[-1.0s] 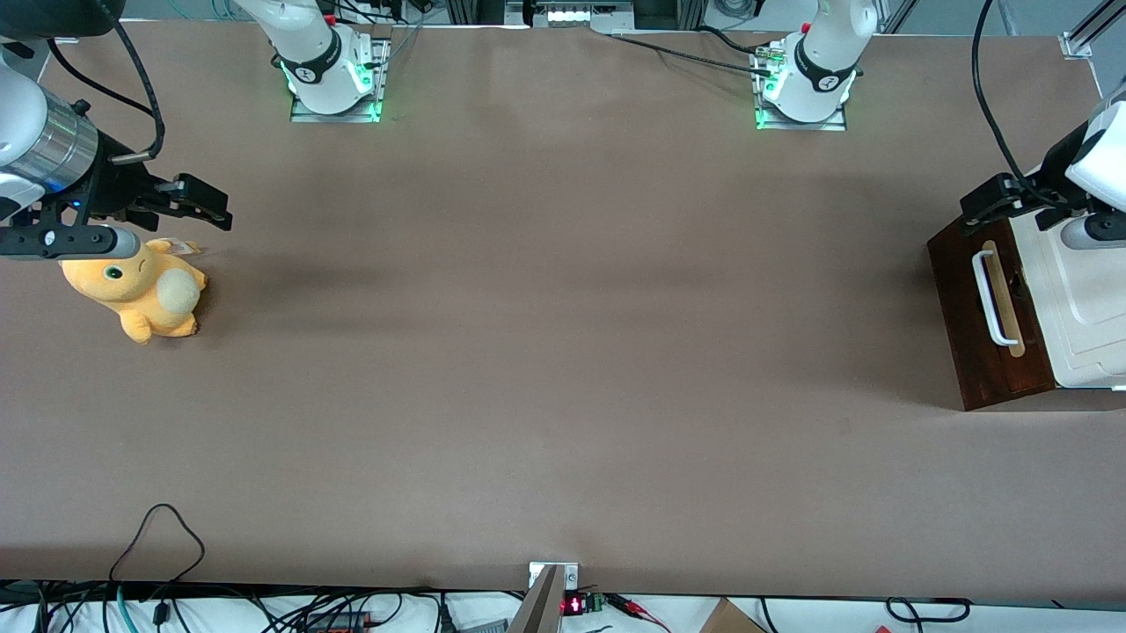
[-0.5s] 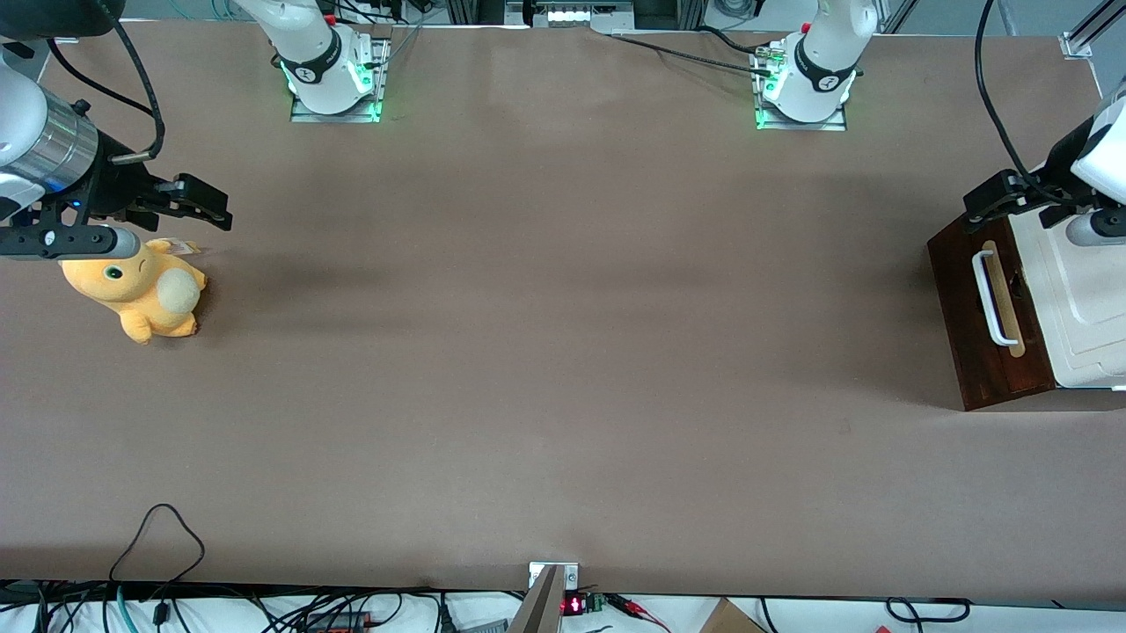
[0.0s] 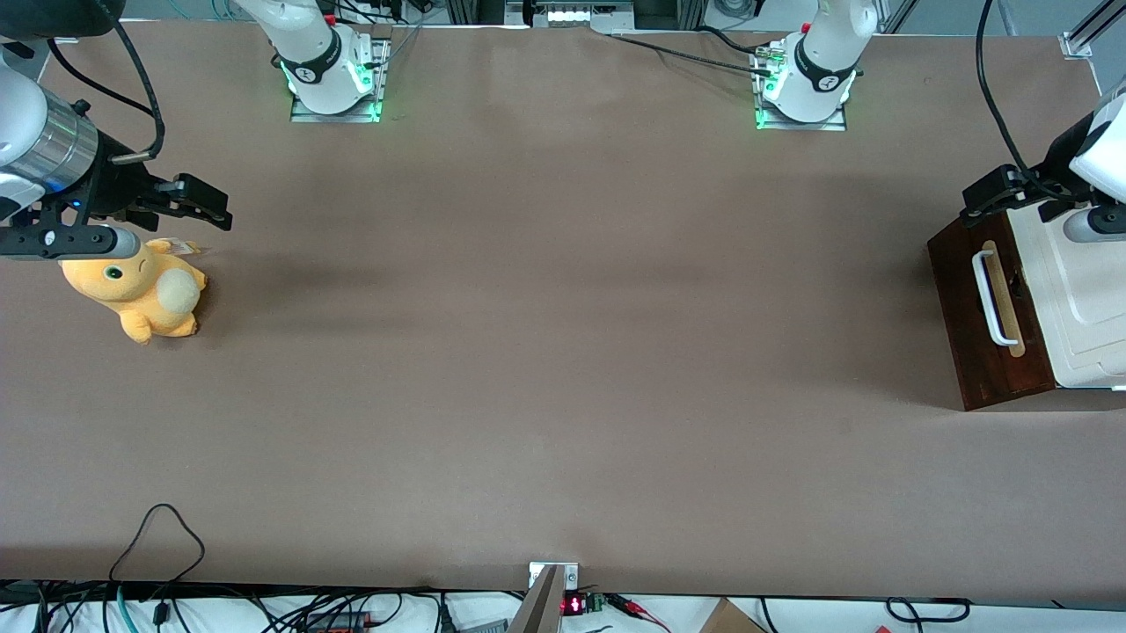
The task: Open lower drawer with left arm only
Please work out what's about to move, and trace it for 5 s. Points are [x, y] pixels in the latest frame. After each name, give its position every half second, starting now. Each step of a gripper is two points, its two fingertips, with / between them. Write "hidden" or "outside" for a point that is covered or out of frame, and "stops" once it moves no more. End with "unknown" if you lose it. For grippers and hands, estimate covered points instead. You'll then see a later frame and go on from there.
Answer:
gripper: [966, 220]/[1039, 215] [962, 217]/[1036, 216] [944, 234]/[1025, 222] [928, 250]/[991, 231] [931, 261]/[983, 246] [964, 276]/[1008, 264] [959, 280]/[996, 270] [977, 282]/[1008, 274] [991, 287]/[1018, 280] [993, 290]/[1016, 284] [998, 290]/[1011, 287]

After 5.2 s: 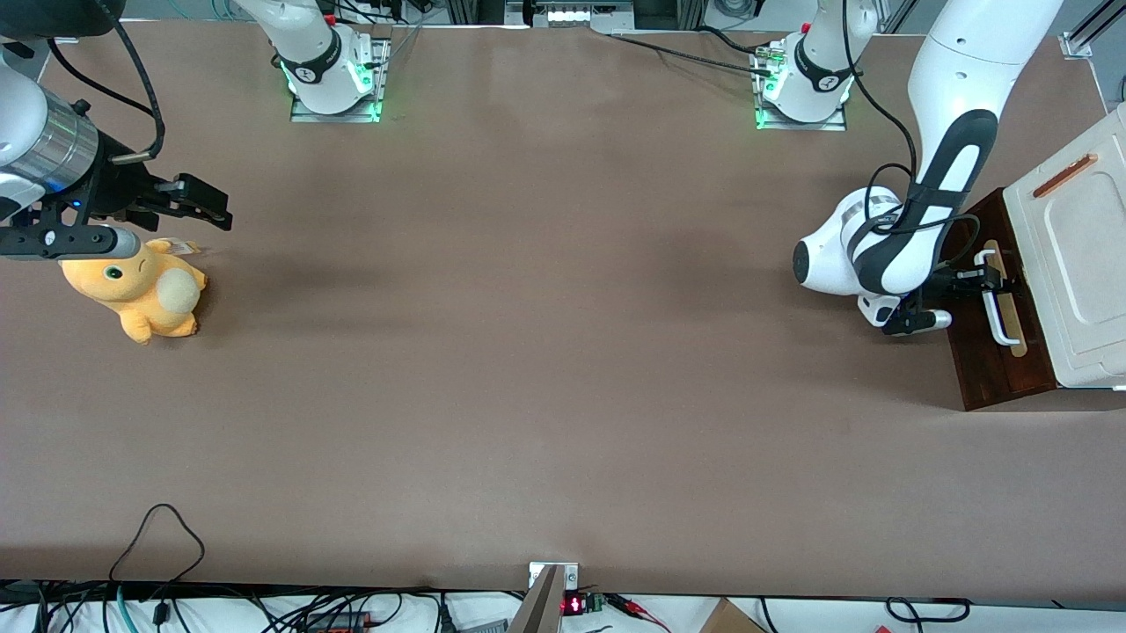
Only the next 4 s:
wooden drawer with white handle: [1043, 301] [1043, 301] [1042, 301] [1022, 301] [1001, 301] [988, 301] [980, 301] stops
gripper: [998, 290]/[1012, 287] [996, 291]/[1010, 288] [995, 292]/[1009, 288] [975, 294]/[988, 290] [946, 295]/[960, 291] [934, 295]/[947, 291] [860, 308]/[900, 301] [844, 298]/[906, 289] [872, 269]/[943, 265]

